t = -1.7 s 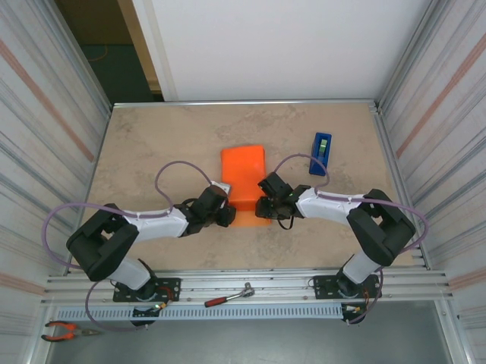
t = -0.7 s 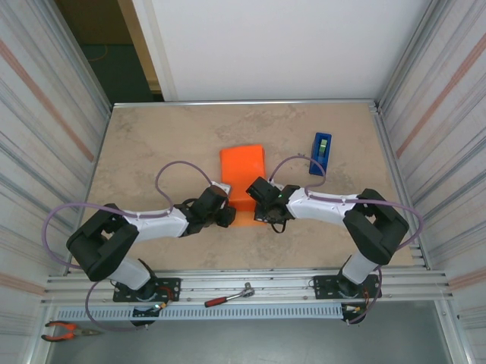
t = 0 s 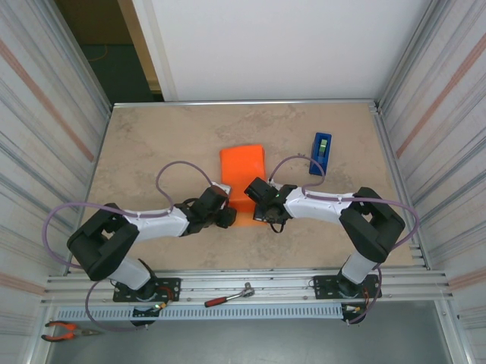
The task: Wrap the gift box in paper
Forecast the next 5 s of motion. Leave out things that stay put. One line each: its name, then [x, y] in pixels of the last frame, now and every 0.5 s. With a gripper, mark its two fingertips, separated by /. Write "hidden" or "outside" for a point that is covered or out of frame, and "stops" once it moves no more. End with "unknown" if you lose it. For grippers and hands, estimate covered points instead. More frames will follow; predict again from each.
robot's left gripper: [222, 210]/[233, 213] [214, 205]/[228, 206] [220, 210]/[228, 210] [223, 210]/[227, 210] [224, 211]/[225, 211] [221, 212]/[226, 212] [221, 213]/[224, 213] [219, 215]/[223, 214] [206, 206]/[224, 205] [212, 207]/[229, 206] [212, 208]/[229, 207]
robot's right gripper: [266, 214]/[266, 214] [265, 213]/[265, 213] [264, 213]/[264, 213] [263, 213]/[263, 213] [262, 213]/[262, 213] [262, 213]/[262, 213] [262, 213]/[262, 213] [262, 214]/[262, 214] [262, 213]/[262, 213] [261, 214]/[263, 214] [261, 206]/[278, 210]

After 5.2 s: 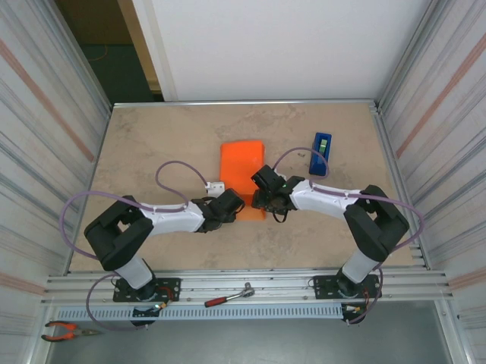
robot's left gripper: [211, 208]/[229, 208] [212, 209]/[229, 208] [211, 204]/[229, 203] [214, 202]/[226, 201] [222, 206]/[224, 206] [223, 206]/[223, 206] [224, 206]/[224, 206] [224, 205]/[224, 205] [219, 205]/[229, 205] [223, 204]/[224, 204] [211, 200]/[226, 200]
robot's right gripper: [258, 202]/[273, 205] [262, 202]/[268, 203] [262, 202]/[268, 204] [261, 202]/[267, 203] [259, 203]/[268, 205] [262, 207]/[262, 207] [258, 206]/[265, 208] [252, 202]/[272, 206] [255, 203]/[272, 206] [249, 201]/[273, 206] [251, 199]/[276, 204]

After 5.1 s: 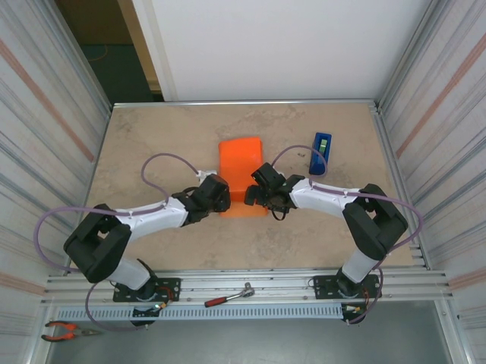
robot's left gripper: [210, 198]/[225, 197] [216, 201]/[227, 201] stops
robot's right gripper: [251, 198]/[275, 203] [254, 199]/[271, 202] [258, 197]/[262, 197] [259, 198]/[265, 199] [258, 198]/[266, 199] [261, 199]/[264, 199] [256, 198]/[265, 200] [263, 201]/[263, 201] stops

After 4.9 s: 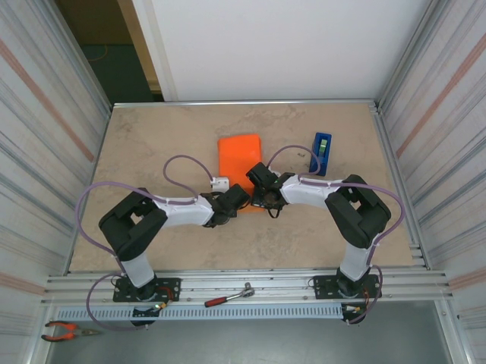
robot's left gripper: [220, 203]/[221, 203] [218, 202]/[223, 202] [219, 200]/[226, 200] [222, 200]/[223, 200] [210, 197]/[224, 197] [219, 169]/[236, 177] [234, 182]/[245, 198] [234, 181]/[243, 196] stops
robot's right gripper: [262, 201]/[262, 201] [262, 201]/[262, 201] [262, 201]/[262, 201] [262, 201]/[262, 201] [264, 202]/[266, 203] [261, 203]/[277, 205] [281, 200]/[298, 205] [280, 199]/[295, 206] [266, 205]/[280, 210] [265, 205]/[273, 208] [266, 206]/[269, 207]

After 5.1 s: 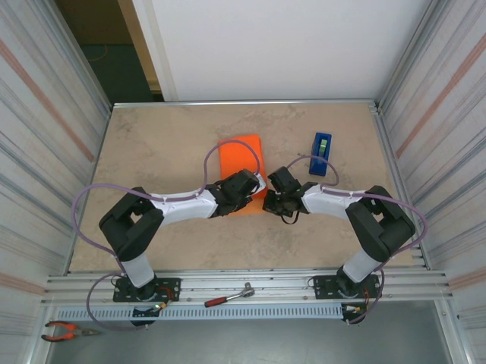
robot's right gripper: [266, 206]/[268, 207] [267, 205]/[273, 207] [280, 205]/[280, 205] [268, 201]/[268, 201] [263, 198]/[263, 198] [263, 197]/[263, 197] [260, 195]/[260, 195] [255, 195]/[255, 195] [253, 197]/[253, 197] [251, 200]/[251, 200] [275, 195]/[275, 195]

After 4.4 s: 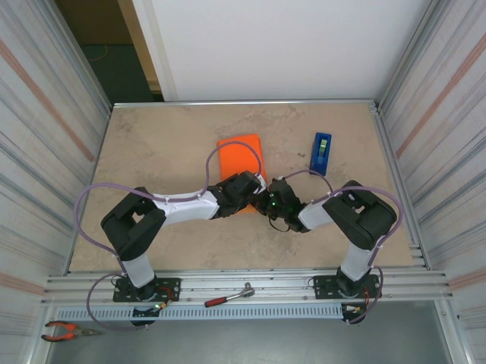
robot's right gripper: [251, 200]/[251, 200] [269, 195]/[269, 195] [276, 202]/[276, 202] [264, 201]/[264, 201] [263, 200]/[263, 200] [262, 197]/[262, 197] [261, 194]/[261, 194] [256, 194]/[256, 194] [252, 197]/[252, 197] [252, 199]/[252, 199] [249, 203]/[249, 203]

